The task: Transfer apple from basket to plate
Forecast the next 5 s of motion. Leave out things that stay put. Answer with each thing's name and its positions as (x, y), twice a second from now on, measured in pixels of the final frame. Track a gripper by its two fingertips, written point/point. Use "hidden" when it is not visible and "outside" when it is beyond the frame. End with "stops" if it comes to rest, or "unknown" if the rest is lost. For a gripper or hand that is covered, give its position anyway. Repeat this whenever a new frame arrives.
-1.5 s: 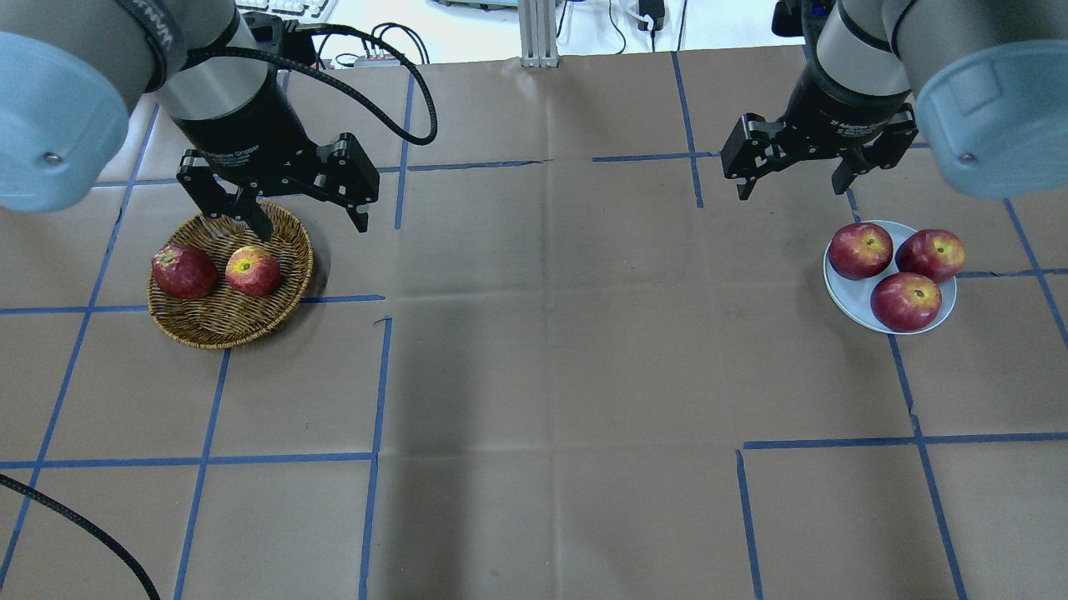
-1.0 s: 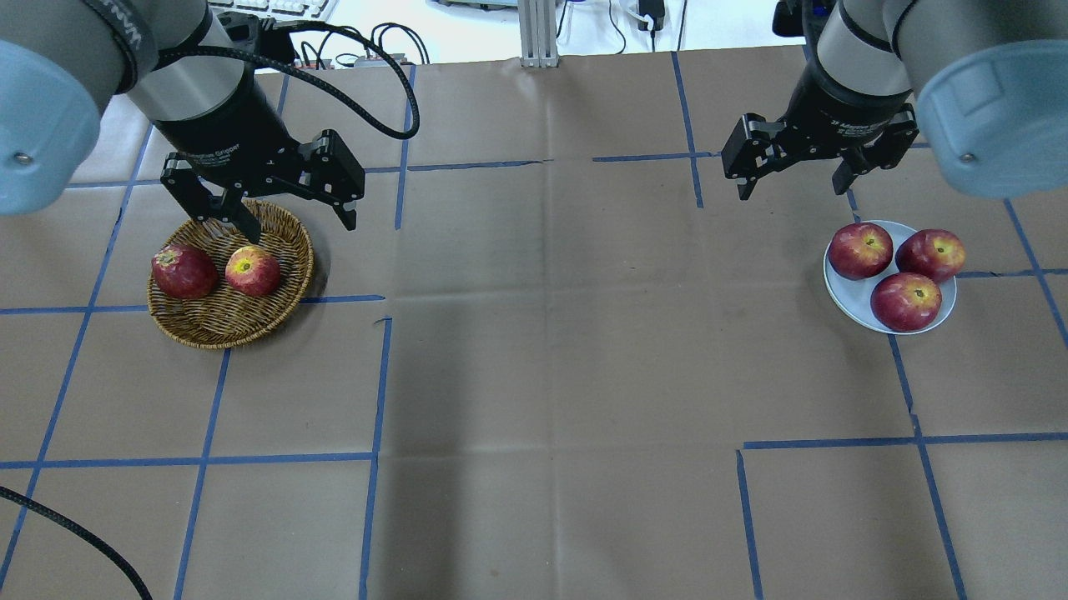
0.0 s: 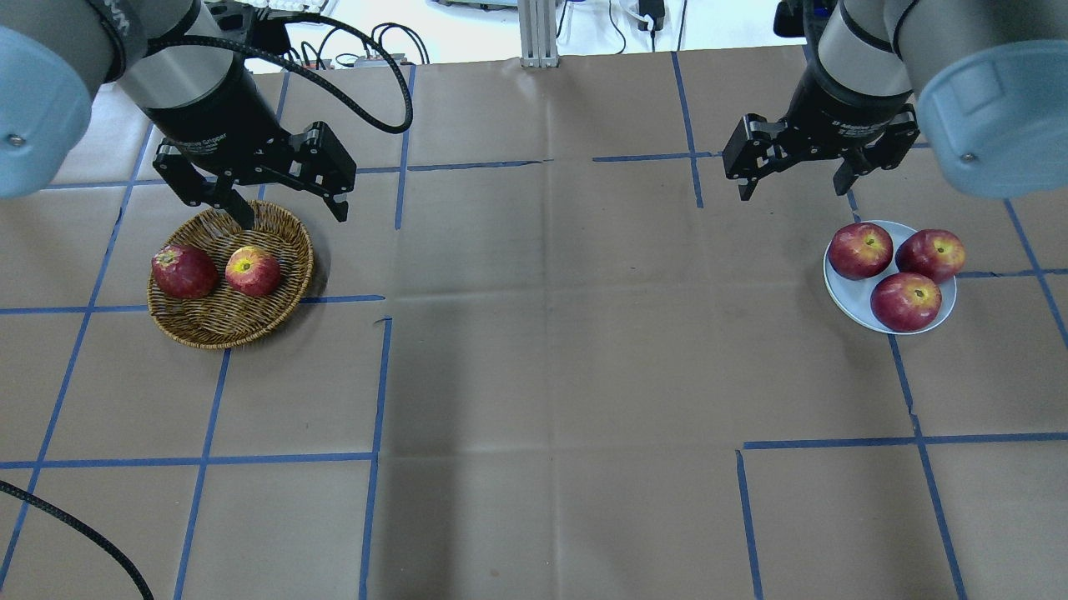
red-yellow apple: (252, 270) (252, 270) (252, 270) (252, 270) (252, 270) (252, 270) (250, 269) (247, 267) (254, 257) (435, 265) (483, 270)
robot's left gripper: (257, 221)/(341, 214) (249, 214)/(331, 213) (230, 206)/(297, 215) (223, 207)/(280, 224) (221, 222)/(271, 242) (229, 249)/(276, 267) (237, 259)/(282, 275) (248, 263)/(276, 273) (275, 242)/(306, 249) (418, 261)/(452, 261) (514, 273)/(548, 272)

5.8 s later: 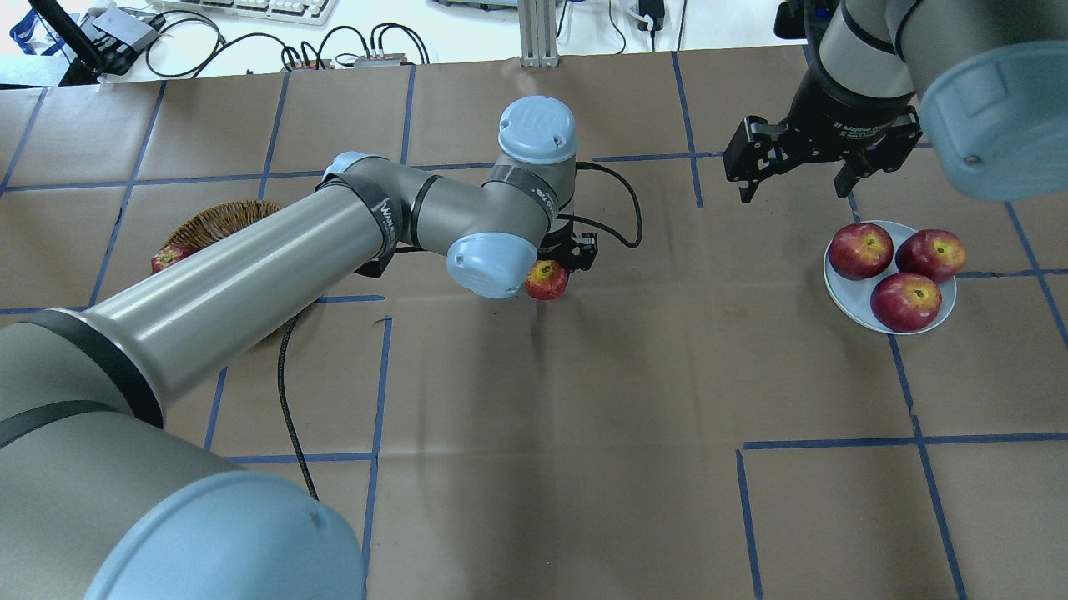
robot's left gripper: (528, 277)/(562, 276) (527, 283)/(564, 281) (522, 280)/(575, 277) (505, 247)/(566, 243) (375, 213)/(448, 219) (237, 219)/(319, 226) (228, 229)/(310, 232) (230, 229)/(312, 233) (229, 227)/(311, 231) (225, 220)/(308, 224) (223, 216)/(306, 220)
robot's right gripper: (748, 193)/(836, 189) (748, 193)/(836, 189) (748, 193)/(836, 189) (749, 193)/(836, 187) (736, 181)/(823, 176) (653, 185)/(735, 183) (543, 201)/(615, 203) (515, 241)/(579, 243) (527, 270)/(585, 272) (527, 276)/(583, 279) (535, 274)/(571, 276)

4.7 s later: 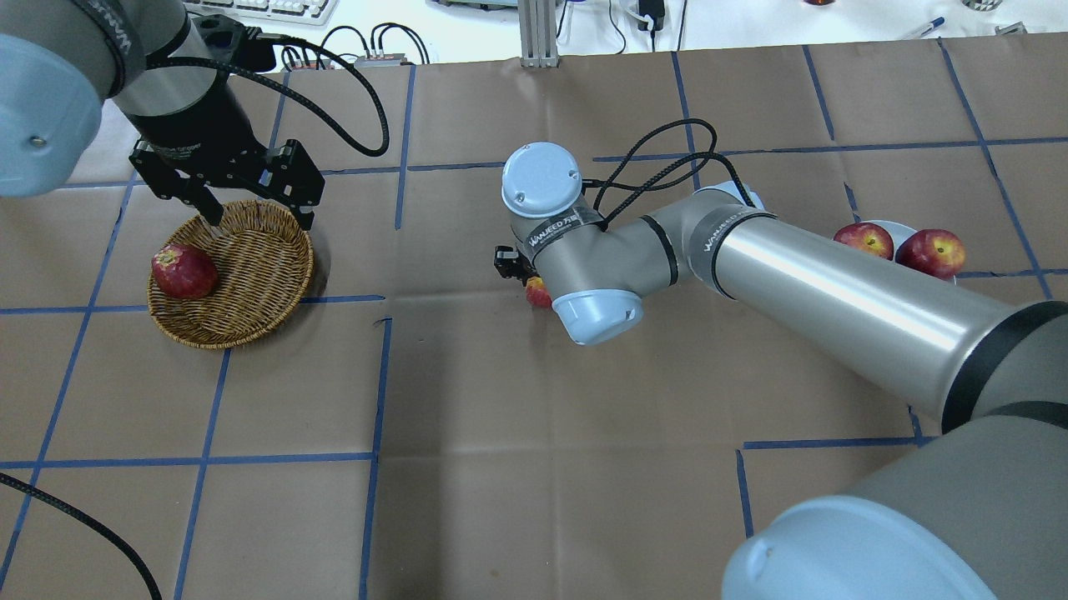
red-yellow apple: (546, 285) (547, 270) (562, 252) (718, 198) (856, 196) (931, 220) (925, 244) (928, 254) (918, 247) stops
robot's right gripper: (529, 275)/(579, 279) (536, 271)/(570, 273) (557, 232)/(592, 233) (695, 193)/(735, 192) (842, 192)/(884, 190) (909, 219)/(949, 215) (904, 241)/(941, 238) (910, 252)/(949, 248) (911, 220)/(982, 214) (903, 164)/(984, 156) (807, 175)/(897, 169)

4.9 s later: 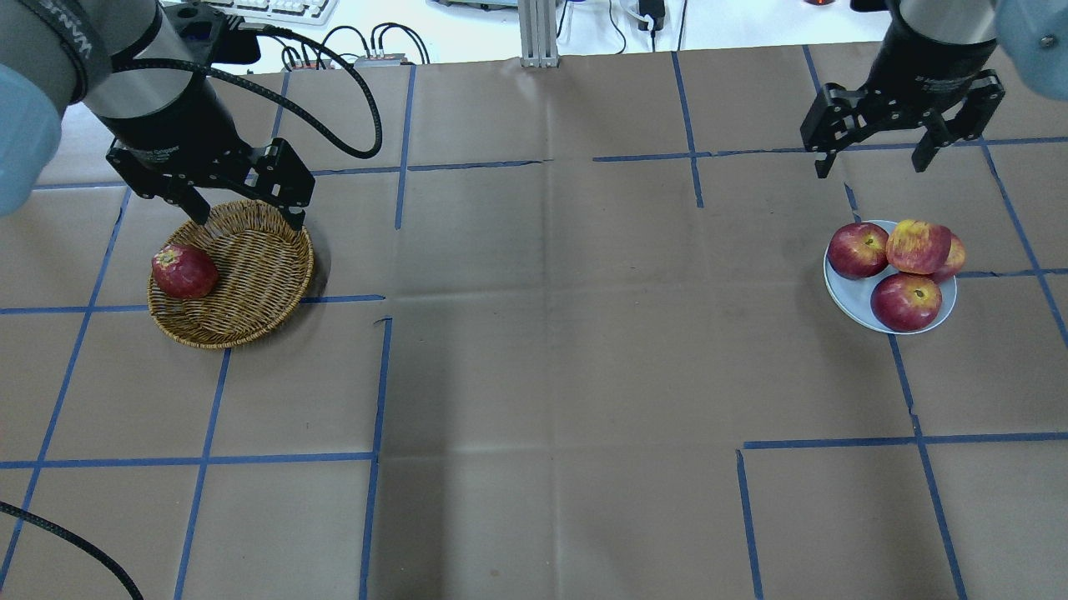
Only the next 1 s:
robot's right gripper: (821, 170)/(911, 165) (767, 202)/(858, 198) (765, 211)/(856, 206)

